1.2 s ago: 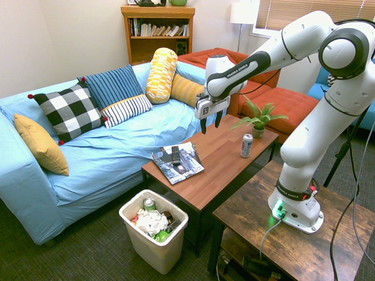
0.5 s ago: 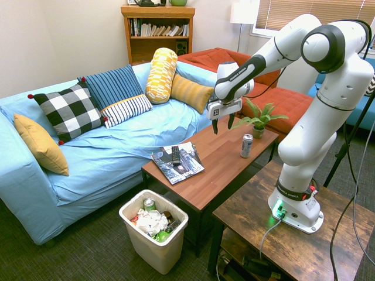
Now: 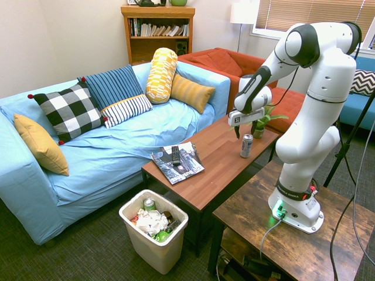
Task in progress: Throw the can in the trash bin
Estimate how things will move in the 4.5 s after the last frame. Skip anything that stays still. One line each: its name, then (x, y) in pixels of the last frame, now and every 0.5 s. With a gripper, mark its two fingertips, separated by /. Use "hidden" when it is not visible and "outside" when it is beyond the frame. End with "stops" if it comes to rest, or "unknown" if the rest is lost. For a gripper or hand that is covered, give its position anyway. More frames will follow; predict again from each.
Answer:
silver drink can: (246, 146) (246, 146) (246, 146) (246, 146) (246, 146) (241, 138) (203, 124) (170, 132) (153, 157) (149, 183)
robot gripper: (238, 138)/(252, 134) (242, 141)/(256, 138) (240, 146)/(254, 142) (240, 149)/(253, 146) (241, 150)/(251, 147) (237, 143)/(246, 140) (199, 129)/(208, 126) (166, 139)/(175, 133) (150, 164)/(159, 157) (146, 189)/(154, 180)

